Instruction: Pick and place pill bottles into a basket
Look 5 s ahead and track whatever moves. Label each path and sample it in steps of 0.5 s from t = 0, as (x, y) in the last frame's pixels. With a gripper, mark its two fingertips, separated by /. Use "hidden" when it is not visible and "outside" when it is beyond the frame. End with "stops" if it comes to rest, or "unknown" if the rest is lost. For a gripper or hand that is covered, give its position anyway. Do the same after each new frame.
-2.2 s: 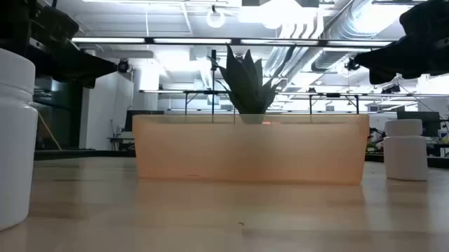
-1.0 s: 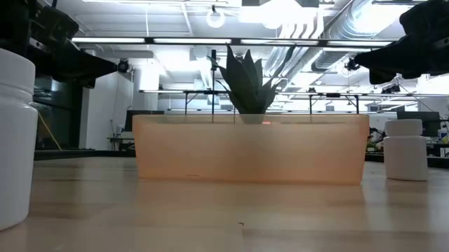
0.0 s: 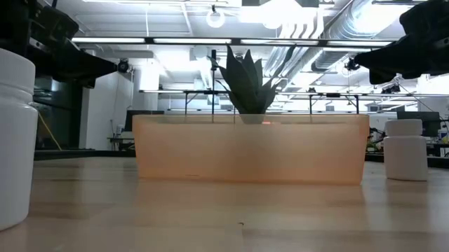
robot's right gripper: (357, 59)/(356, 60) (357, 59)/(356, 60) (357, 59)/(356, 59) (357, 59)/(356, 59) (361, 45)/(360, 45) (354, 43)/(352, 45) outside/(341, 22) (362, 19)/(344, 39) (403, 80)/(378, 95) (412, 118)/(384, 123) (416, 130)/(388, 131)

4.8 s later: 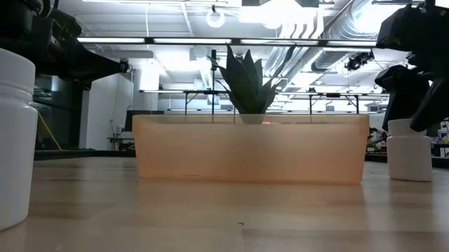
white pill bottle: (410, 150) (410, 150) (410, 150) (384, 135) (340, 111) (297, 87) hidden hidden hidden hidden hidden
robot's right gripper: (411, 125)/(385, 126) (412, 134)/(386, 135) (414, 137)/(388, 138) (407, 135)/(390, 135) (373, 67)/(359, 70) (299, 75)/(293, 76) (293, 128)/(286, 128) (295, 135)/(288, 136) (310, 78)/(300, 86) outside/(421, 50) outside

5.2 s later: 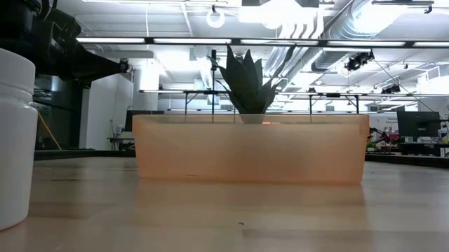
white pill bottle: hidden hidden hidden hidden hidden hidden (324, 65) (296, 112) (307, 139) hidden hidden
robot's right gripper: outside outside outside outside outside outside (332, 66)/(317, 67) (302, 113)/(290, 115) (311, 133)/(298, 135) (316, 125)/(302, 128) (350, 53)/(340, 60)

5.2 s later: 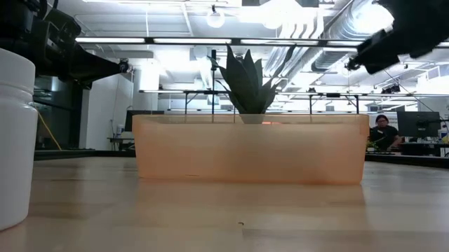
robot's left gripper: (121, 71)/(119, 68) (121, 71)/(119, 68) (121, 71)/(119, 68) (121, 71)/(119, 68) outside outside (162, 33)/(162, 11) (64, 30)/(77, 16) outside outside outside
robot's right gripper: (364, 52)/(355, 58) (361, 36)/(361, 37) (354, 48)/(354, 48) (355, 44)/(355, 44) (356, 48)/(356, 49) (356, 53)/(356, 53) (353, 63)/(353, 63) (350, 65)/(349, 65) stops

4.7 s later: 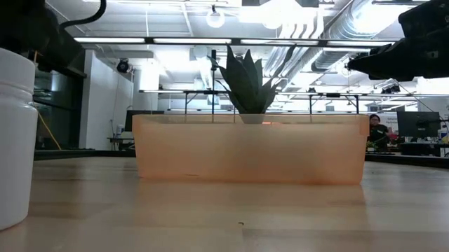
small yellowish pill bottle: hidden hidden hidden hidden hidden hidden hidden hidden hidden (124, 94) (157, 102)
robot's left gripper: outside outside outside outside outside outside outside outside outside (109, 98)/(109, 93) (165, 92)/(168, 84)

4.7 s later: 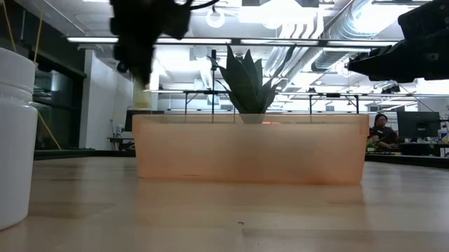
small yellowish pill bottle: (143, 91) (167, 109) (171, 126) hidden hidden hidden hidden hidden hidden hidden hidden
robot's left gripper: (145, 88)/(148, 81) (170, 109)/(174, 101) (175, 119)/(178, 112) (169, 119)/(171, 113) (69, 75)/(61, 58) outside outside outside outside outside outside

